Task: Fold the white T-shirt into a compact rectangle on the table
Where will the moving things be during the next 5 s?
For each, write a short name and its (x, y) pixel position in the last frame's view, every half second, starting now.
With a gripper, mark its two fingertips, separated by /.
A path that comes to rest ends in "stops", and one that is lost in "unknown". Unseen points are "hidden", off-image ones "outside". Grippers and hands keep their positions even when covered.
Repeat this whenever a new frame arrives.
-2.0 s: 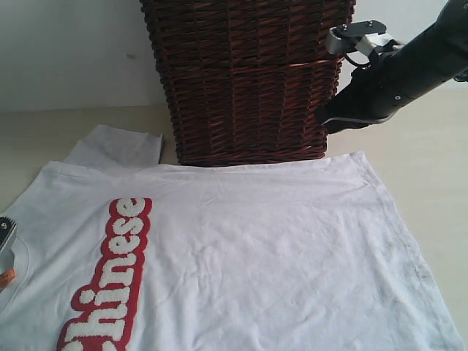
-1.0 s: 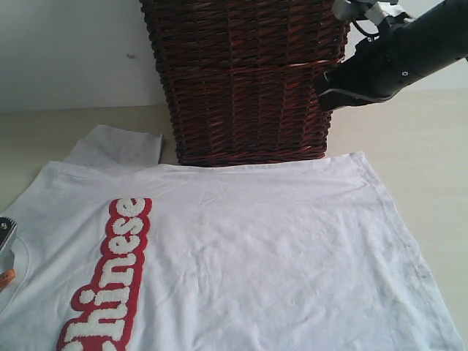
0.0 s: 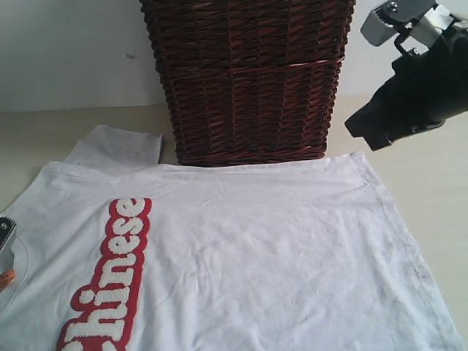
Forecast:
robot's right gripper: (349, 128)/(349, 128) (398, 251)/(410, 211) (463, 305)/(453, 240) (451, 268)/(434, 203) (441, 260)/(423, 181) (418, 260)/(410, 188) (424, 276)/(404, 210) (412, 274)/(389, 215) (436, 289)/(407, 231) (416, 283)/(395, 227) (418, 285)/(396, 229)

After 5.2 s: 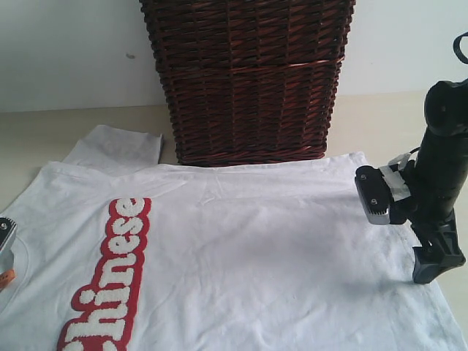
white T-shirt with red lettering: (216, 259) (216, 259) (216, 259) (217, 259) (218, 260) (219, 260) (219, 260) (219, 260) (218, 261) (218, 261) (211, 250)
robot's right gripper: (420, 286)/(397, 230) (421, 287)/(397, 231) (421, 288)/(398, 232) (411, 264)/(403, 243) (409, 256)/(408, 254) (412, 257)/(411, 255) (412, 258)/(412, 256) (408, 256)/(408, 254) (408, 256)/(408, 254) (408, 256)/(407, 254) (405, 223)/(405, 221)

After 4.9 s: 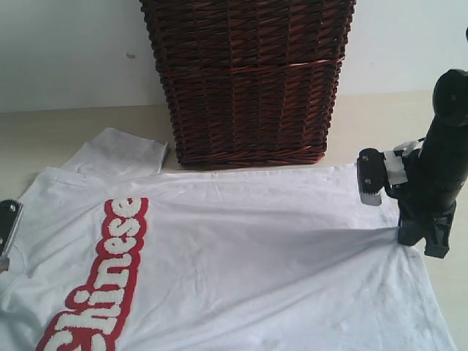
white T-shirt with red lettering: (216, 260) (190, 214) (217, 200) (202, 255) (171, 255) (165, 252) (165, 252) (165, 252) stops
robot's left gripper: outside outside outside outside outside outside outside (50, 292)/(50, 293) (29, 342)/outside (31, 350)/outside (44, 350)/outside
robot's right gripper: (403, 240)/(403, 238) (441, 150)/(441, 148) outside outside (363, 173)/(367, 163) (362, 133)/(379, 123) (359, 216)/(360, 215) (350, 238)/(351, 238) (372, 229)/(373, 229) (360, 218)/(361, 218) (351, 217)/(351, 217)

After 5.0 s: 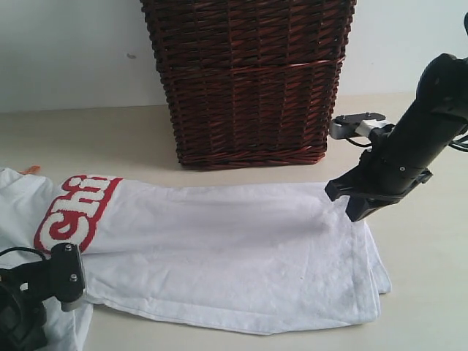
white T-shirt with red lettering: (165, 256) (174, 261) (183, 266) (189, 269) stops
robot's left gripper: (44, 350)/outside outside outside (92, 221)/(87, 238) (79, 184)/(81, 220) (75, 143)/(86, 179) (78, 199)/(82, 210) (89, 192)/(94, 204) outside/(4, 239) outside/(18, 228) outside
robot's right gripper: (351, 217)/(351, 217) (348, 219)/(348, 219) (345, 219)/(345, 219) (345, 219)/(345, 219) (345, 219)/(345, 219) (345, 218)/(345, 218) (345, 217)/(345, 217) (345, 217)/(345, 217) (342, 219)/(342, 219) stops

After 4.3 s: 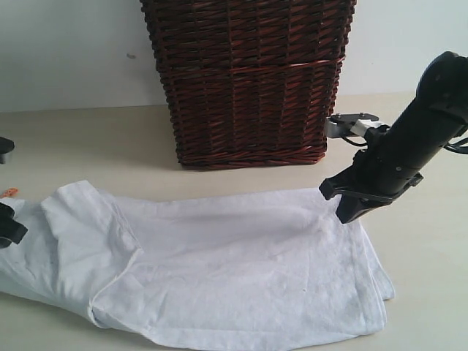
white T-shirt with red lettering: (192, 265) (191, 267) (191, 268) (190, 269) (190, 269) (190, 269) (191, 269) (172, 268) (159, 263) (159, 253) (187, 267)
robot's left gripper: outside/(13, 240) outside/(6, 241) outside outside outside outside outside outside outside (80, 128)/(86, 126) (250, 212)/(298, 225)
robot's right gripper: (341, 219)/(341, 219) (341, 219)/(341, 218) (338, 219)/(338, 219) (335, 219)/(335, 219) (330, 213)/(330, 213) (335, 5)/(335, 5) outside outside outside outside outside

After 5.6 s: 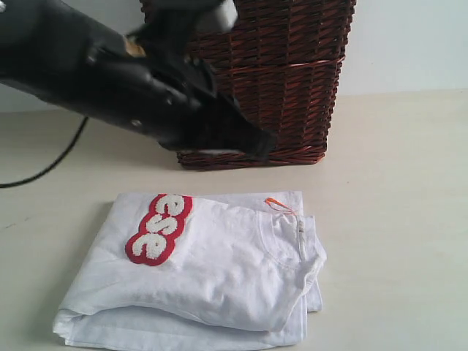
robot's left gripper: (255, 137)/(256, 138) outside outside outside outside outside outside stops

